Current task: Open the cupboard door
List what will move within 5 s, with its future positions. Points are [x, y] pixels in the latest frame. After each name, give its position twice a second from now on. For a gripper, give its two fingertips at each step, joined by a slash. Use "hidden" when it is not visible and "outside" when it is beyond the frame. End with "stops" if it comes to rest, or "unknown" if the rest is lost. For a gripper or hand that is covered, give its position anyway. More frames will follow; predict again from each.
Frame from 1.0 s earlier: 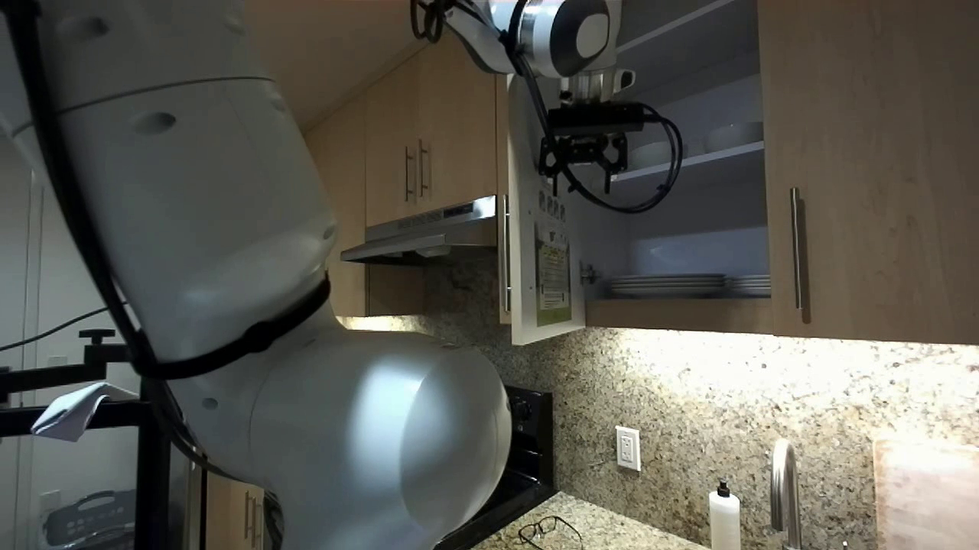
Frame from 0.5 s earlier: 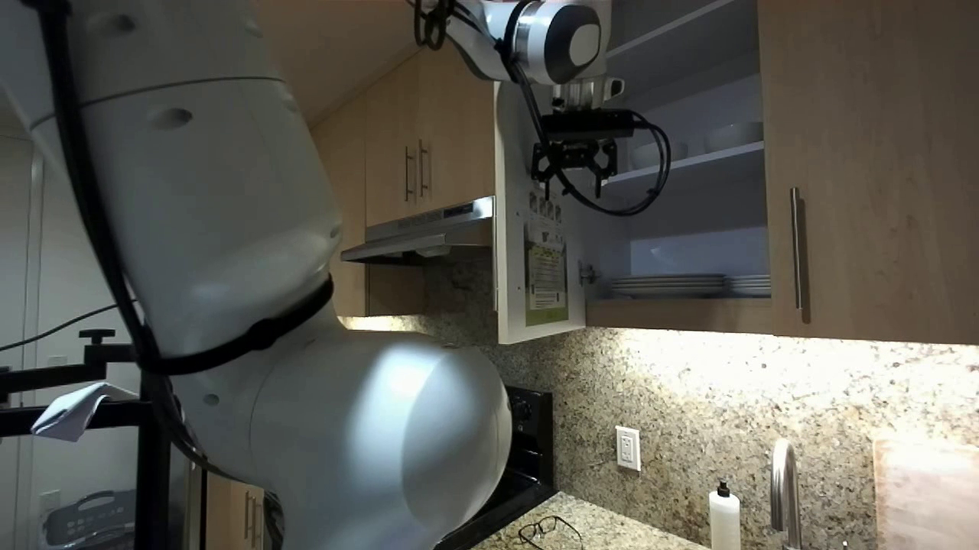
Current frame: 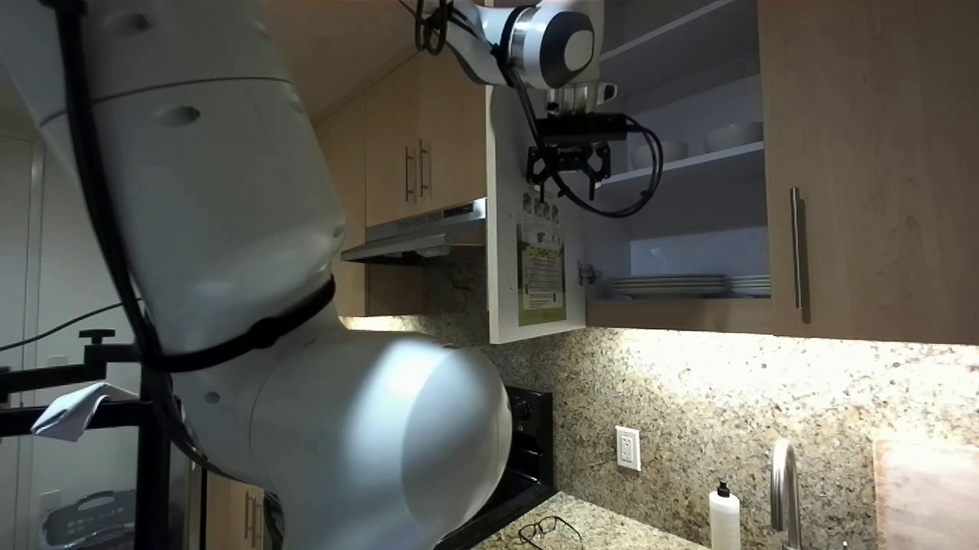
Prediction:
gripper: [589, 199]/[544, 201] [583, 202]/[539, 204] [581, 204]/[538, 206] [581, 205]/[538, 207] [594, 202]/[550, 204] [604, 198]/[559, 199] [586, 205]/[542, 204] [576, 210]/[535, 209] [568, 211]/[528, 210] stops

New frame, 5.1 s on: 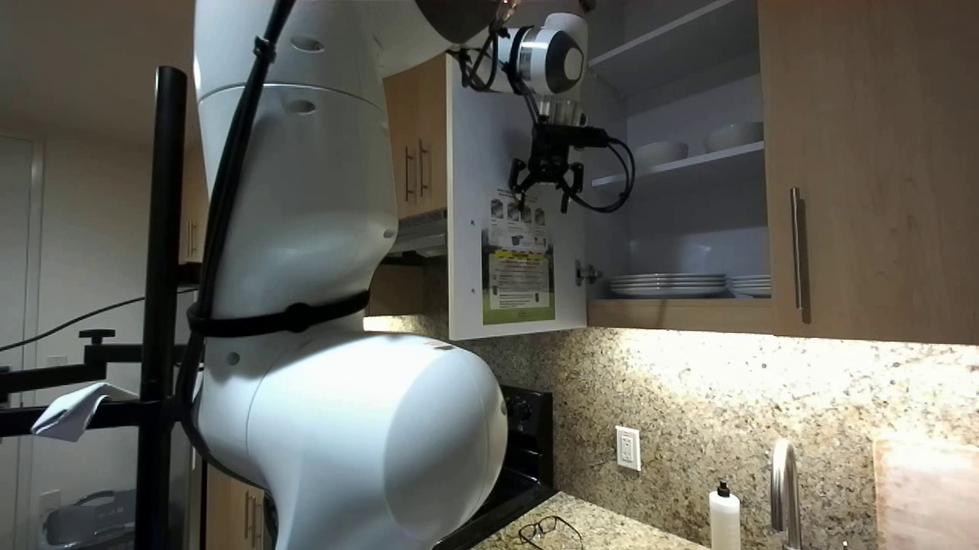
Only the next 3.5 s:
wooden cupboard door with white inner face and poster: [520, 160] [520, 160] [521, 160] [523, 159] [526, 158] [530, 158] [536, 157] [541, 157]
gripper: [562, 213]/[522, 211] [563, 213]/[523, 211] [577, 210]/[537, 210] [603, 204]/[560, 203] [643, 195]/[596, 198] [679, 207]/[624, 212] [710, 219]/[647, 222] [732, 223]/[663, 225]

